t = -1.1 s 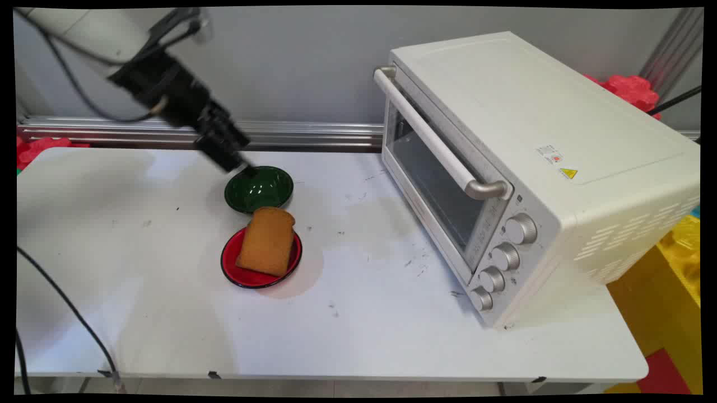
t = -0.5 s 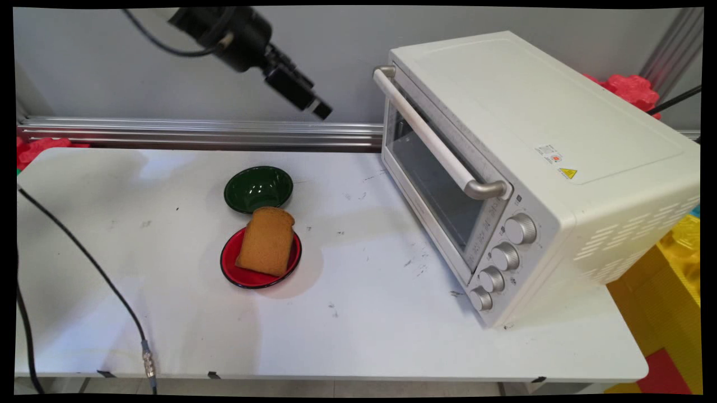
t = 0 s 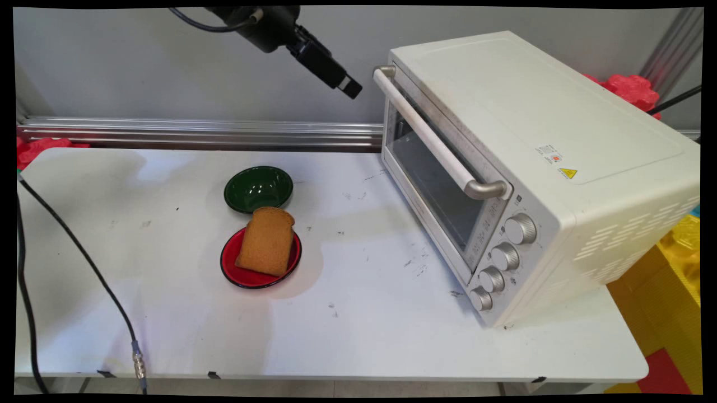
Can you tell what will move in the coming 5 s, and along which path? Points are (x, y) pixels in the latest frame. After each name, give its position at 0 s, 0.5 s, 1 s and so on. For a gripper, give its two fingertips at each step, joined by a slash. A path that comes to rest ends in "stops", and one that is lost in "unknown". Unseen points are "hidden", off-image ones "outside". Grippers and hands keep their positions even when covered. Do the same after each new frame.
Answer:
toaster oven glass door with handle: (436, 167) (436, 167) (436, 167) (436, 167) (436, 167) (436, 167) (436, 167) (433, 168) (424, 173) (409, 181) (394, 190)
black robot gripper: (354, 95)/(358, 90) (361, 92)/(365, 85) (368, 90)/(372, 84) (385, 95)/(390, 89) (403, 100)/(408, 95) (420, 107)/(425, 102) (428, 115)/(433, 110) (426, 124)/(431, 119) (412, 136)/(418, 132) (388, 155)/(393, 151) (363, 174)/(368, 170)

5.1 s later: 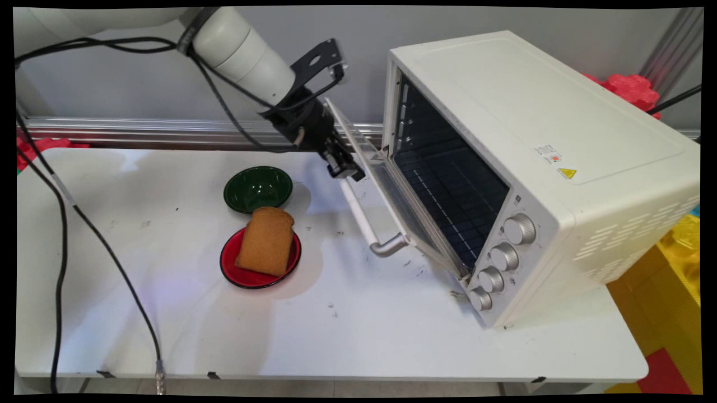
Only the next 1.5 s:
toaster oven glass door with handle: (390, 193) (381, 201) (375, 208) (373, 212)
black robot gripper: (356, 179)/(362, 175) (339, 185)/(344, 181) (327, 194)/(332, 189) (321, 201)/(326, 197)

